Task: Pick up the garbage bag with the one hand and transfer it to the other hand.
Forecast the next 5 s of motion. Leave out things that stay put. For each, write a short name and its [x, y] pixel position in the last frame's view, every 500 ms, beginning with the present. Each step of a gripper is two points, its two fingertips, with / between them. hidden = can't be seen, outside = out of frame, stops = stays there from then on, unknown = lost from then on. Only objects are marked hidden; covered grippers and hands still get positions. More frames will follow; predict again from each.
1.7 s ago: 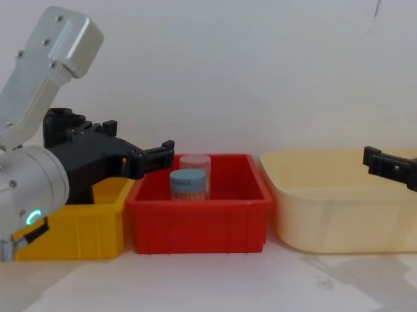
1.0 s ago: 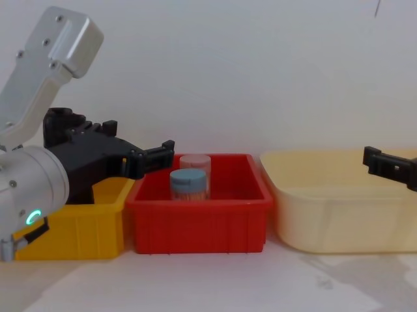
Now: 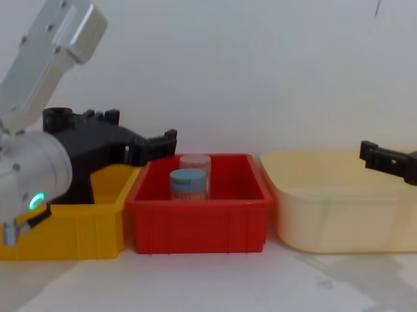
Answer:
left gripper: [115, 118]/[172, 143] [85, 72]/[149, 95] [38, 59]/[105, 77] [10, 77]/[73, 90] [8, 93]/[65, 103] [9, 105]/[62, 111] [21, 120]/[63, 123] [46, 129]/[75, 132] [59, 134]/[83, 136] [65, 133]/[89, 135] [69, 131]/[93, 132]
right gripper: [365, 152]/[416, 144] [315, 98]/[370, 92] [256, 69]/[311, 64] [210, 75]/[265, 68] [193, 94]/[246, 83] [187, 110]/[238, 98] [189, 117]/[238, 106] [190, 114]/[239, 106] [190, 117]/[237, 110] [186, 127]/[232, 119] [181, 139]/[225, 130]

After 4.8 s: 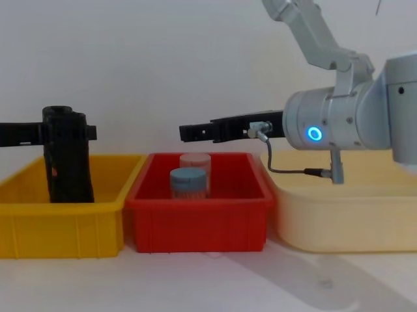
right gripper: [184, 133]/[228, 125] [178, 147]/[219, 137] [171, 160]/[211, 148] [172, 173]/[208, 161] [171, 182]/[206, 168] [169, 186]/[204, 171] [168, 186]/[200, 173] [171, 185]/[195, 175] stops

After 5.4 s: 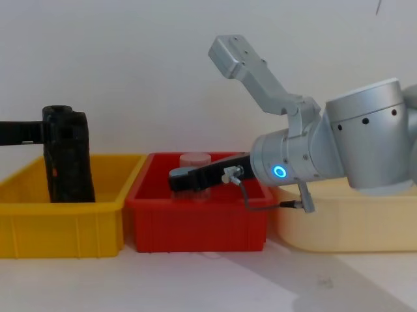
black garbage bag roll: [72, 177] [88, 134] [104, 91] [147, 68] [210, 68] [245, 67] [252, 67] [256, 66] stops
toothpick jar with blue lid: [188, 200] [200, 157] [213, 114] [256, 87] [323, 87] [375, 101] [381, 151] [382, 182] stops
left gripper: [76, 131]/[81, 133] [92, 86]/[97, 86] [109, 41]/[113, 39] [152, 21]/[155, 19] [215, 23]/[218, 21] [250, 25]/[254, 23] [258, 25]/[262, 22] [264, 25]/[267, 22] stops
right gripper: [172, 184]/[193, 175] [186, 140]/[206, 133] [199, 96]/[218, 90] [242, 70]/[261, 65] [309, 71]/[328, 67] [361, 78]/[380, 74] [364, 92]/[392, 88] [362, 100]/[396, 96] [340, 95]/[375, 90] [291, 83]/[328, 78] [250, 74]/[288, 69]

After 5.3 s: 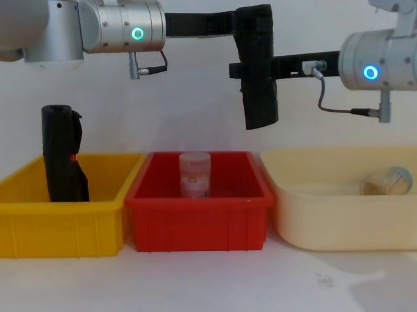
black garbage bag roll: [257, 66] [257, 66] [257, 66] [256, 66] [259, 66] [264, 65] [279, 65] [337, 80] [408, 147] [415, 164] [416, 165]
left gripper: [265, 25]/[268, 22] [265, 25]/[268, 22] [265, 25]/[268, 22] [265, 25]/[268, 22] [263, 25]/[270, 22] [260, 25]/[273, 22] stops
right gripper: [233, 71]/[272, 66] [232, 79]/[269, 73] [231, 86]/[267, 79] [234, 87]/[260, 82] [239, 87]/[260, 82] [244, 86]/[265, 81] [259, 85]/[279, 81] [316, 90]/[338, 86] [380, 110]/[414, 104] [395, 117]/[416, 112] [402, 119]/[416, 114]

